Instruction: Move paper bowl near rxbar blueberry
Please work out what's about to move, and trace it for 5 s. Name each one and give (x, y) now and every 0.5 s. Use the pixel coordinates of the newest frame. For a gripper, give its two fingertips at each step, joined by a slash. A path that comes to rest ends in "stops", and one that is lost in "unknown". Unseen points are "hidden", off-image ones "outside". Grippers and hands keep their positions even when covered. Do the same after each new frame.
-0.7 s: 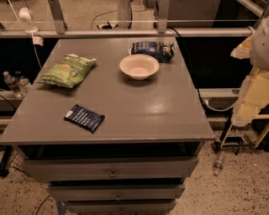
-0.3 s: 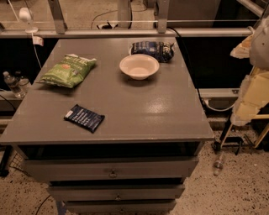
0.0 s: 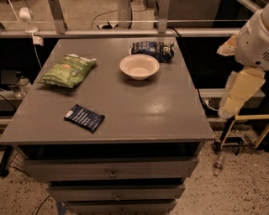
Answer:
white paper bowl: (139, 67) (139, 67) (139, 67) (139, 67) (139, 67) (139, 67) (139, 67) (139, 67) (137, 68) (137, 71) (136, 74)
robot gripper: (218, 52)/(224, 116) (204, 50)/(207, 110) (188, 48)/(191, 104) (171, 46)/(176, 98) (156, 43)/(161, 92) (144, 43)/(149, 92) (138, 50)/(142, 87) (134, 59)/(137, 80) (133, 63)/(135, 74) (135, 67)/(136, 71) (135, 68)/(136, 72)

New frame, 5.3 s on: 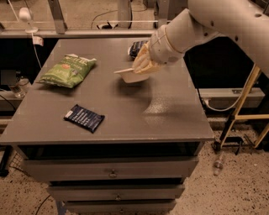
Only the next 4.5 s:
white paper bowl: (134, 75) (117, 77) (103, 84) (102, 93) (103, 95) (103, 96) (104, 97) (106, 99) stops
robot gripper: (133, 68)/(135, 72) (121, 72)/(123, 77) (110, 80)/(113, 86) (110, 90)/(113, 95) (112, 97)/(115, 102) (110, 96)/(114, 104) (107, 93)/(115, 110) (101, 77)/(128, 123) (103, 69)/(137, 127) (116, 66)/(150, 126)

